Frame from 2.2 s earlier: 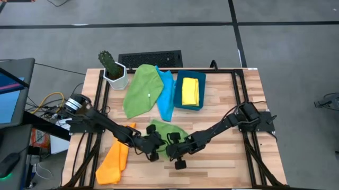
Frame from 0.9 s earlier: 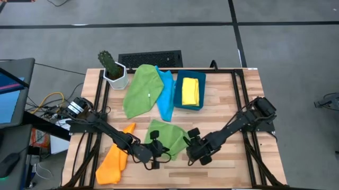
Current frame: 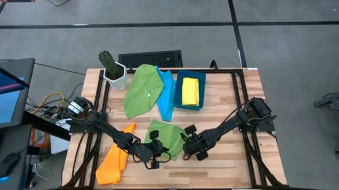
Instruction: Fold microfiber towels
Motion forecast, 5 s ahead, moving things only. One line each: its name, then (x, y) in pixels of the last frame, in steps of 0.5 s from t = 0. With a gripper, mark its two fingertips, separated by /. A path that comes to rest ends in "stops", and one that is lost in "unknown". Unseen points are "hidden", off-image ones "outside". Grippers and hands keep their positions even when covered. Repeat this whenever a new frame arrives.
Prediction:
robot's left gripper: (169, 150)/(169, 150) (168, 150)/(168, 150) (168, 152)/(168, 152) (167, 152)/(167, 152) (165, 150)/(165, 150) (157, 143)/(157, 143) stops
robot's right gripper: (192, 143)/(192, 141) (188, 140)/(188, 140) (179, 131)/(179, 131) (173, 131)/(173, 130) (171, 134)/(169, 129) (166, 151)/(166, 148) (170, 161)/(169, 159) (167, 157)/(167, 156) (169, 163)/(169, 162) (164, 153)/(164, 152) (165, 155)/(165, 154)

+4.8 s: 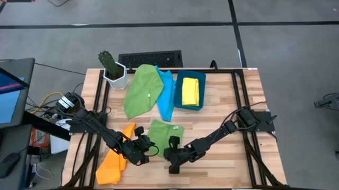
robot's left gripper: (155, 144)/(155, 144) (155, 144)/(155, 144) (159, 147)/(159, 147) (163, 153)/(163, 153) (166, 156)/(166, 156) (166, 155)/(166, 155) (162, 157)/(162, 157) (166, 153)/(166, 153) (168, 158)/(168, 158) (165, 160)/(165, 160) (166, 160)/(166, 160)
robot's right gripper: (164, 155)/(164, 155) (164, 156)/(164, 155) (163, 159)/(163, 158) (172, 162)/(172, 161) (173, 161)/(173, 161) (174, 165)/(174, 164) (174, 164)/(174, 164) (174, 147)/(175, 147) (173, 138)/(173, 137) (170, 130)/(170, 130) (172, 129)/(172, 129)

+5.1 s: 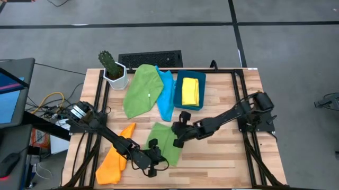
small green microfiber towel: (164, 144) (164, 144) (164, 144) (164, 144) (164, 144) (165, 144) (165, 145) (165, 146) (166, 147) (167, 148) (169, 149)
robot's left gripper: (167, 160)/(167, 160) (165, 154)/(165, 154) (159, 149)/(159, 149) (141, 153)/(141, 153) (145, 151)/(147, 155) (147, 151)/(149, 153) (149, 155)/(149, 155) (153, 159)/(153, 159) (157, 159)/(157, 159) (161, 159)/(161, 159) (166, 160)/(166, 160)
robot's right gripper: (172, 128)/(172, 127) (170, 158)/(171, 157) (171, 163)/(171, 163) (170, 159)/(170, 157) (170, 158)/(170, 158) (171, 160)/(171, 159) (172, 158)/(172, 157) (173, 154)/(173, 154) (169, 164)/(169, 164) (169, 165)/(169, 165) (180, 164)/(180, 163)

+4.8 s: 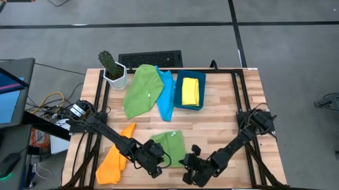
robot's left gripper: (164, 161)/(164, 161) (167, 163)/(167, 163) (175, 163)/(175, 163) (178, 164)/(178, 164) (179, 163)/(179, 163) (179, 165)/(179, 166) (180, 166)/(180, 172) (175, 160)/(174, 167) (158, 145)/(159, 152) (156, 143)/(158, 148) (157, 146)/(158, 149)
robot's right gripper: (179, 162)/(179, 162) (179, 164)/(179, 163) (179, 164)/(179, 163) (179, 166)/(179, 166) (182, 170)/(183, 169) (184, 164)/(184, 164) stops

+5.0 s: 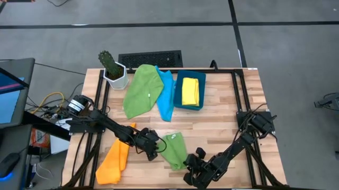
robot's left gripper: (157, 146)/(158, 149) (158, 150)/(158, 150) (168, 143)/(168, 143) (173, 141)/(173, 142) (174, 139)/(176, 145) (171, 139)/(172, 145) (171, 157)/(172, 164) (172, 163)/(174, 168) (173, 161)/(174, 165) (177, 168)/(177, 171) (177, 175)/(176, 180)
robot's right gripper: (183, 163)/(184, 162) (183, 162)/(184, 162) (185, 166)/(185, 165) (185, 169)/(185, 168) (185, 173)/(185, 172) (186, 164)/(188, 160) (187, 163)/(189, 158) (189, 166)/(190, 165) (184, 159)/(185, 157) (187, 151)/(188, 148) (196, 144)/(198, 141)

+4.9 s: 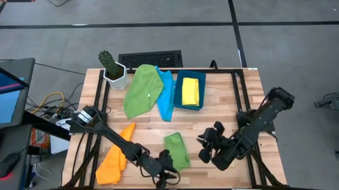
robot's left gripper: (177, 173)/(177, 177) (180, 172)/(180, 177) (175, 170)/(176, 174) (173, 168)/(174, 173) (173, 169)/(173, 173) (175, 168)/(175, 173) (174, 167)/(175, 171) (172, 166)/(172, 170) (172, 166)/(173, 171) (177, 170)/(178, 175) (182, 166)/(182, 171)
robot's right gripper: (197, 139)/(199, 136) (187, 156)/(189, 152) (184, 155)/(186, 151) (181, 155)/(183, 151) (183, 153)/(184, 152) (180, 159)/(180, 158) (182, 160)/(183, 159) (187, 157)/(187, 157) (180, 163)/(180, 163) (186, 162)/(186, 161) (185, 162)/(186, 161)

